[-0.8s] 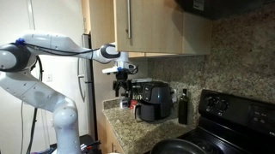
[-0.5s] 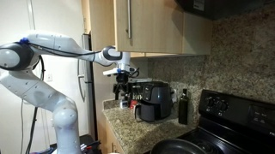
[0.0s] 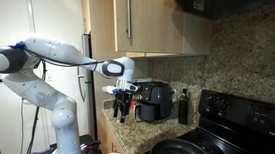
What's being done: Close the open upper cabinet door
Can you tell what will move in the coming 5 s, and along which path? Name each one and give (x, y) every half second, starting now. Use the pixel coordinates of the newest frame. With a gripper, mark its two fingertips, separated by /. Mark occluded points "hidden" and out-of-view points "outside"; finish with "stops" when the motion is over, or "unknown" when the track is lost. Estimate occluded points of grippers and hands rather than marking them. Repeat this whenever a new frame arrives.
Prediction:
robot gripper: (115, 117)/(122, 122) (118, 125)/(120, 132) (126, 115)/(128, 122) (133, 99)/(130, 113) (123, 77)/(119, 92) (121, 46)/(118, 58) (118, 15)/(118, 25) (120, 22)/(123, 28) (116, 40)/(118, 43) (115, 45)/(116, 47) (121, 42)/(123, 44)

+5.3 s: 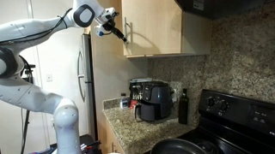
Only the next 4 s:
light wood cabinet door with metal handle: (152, 27) (154, 27) (156, 27) (159, 27) (160, 27) stops
robot gripper: (125, 39)/(126, 41) (125, 31)/(127, 35) (129, 33)/(131, 37) (136, 35)/(137, 37) (138, 29)/(139, 30) (140, 28)/(140, 31) (140, 27)/(140, 31) (133, 27)/(133, 30) (126, 27)/(127, 30)

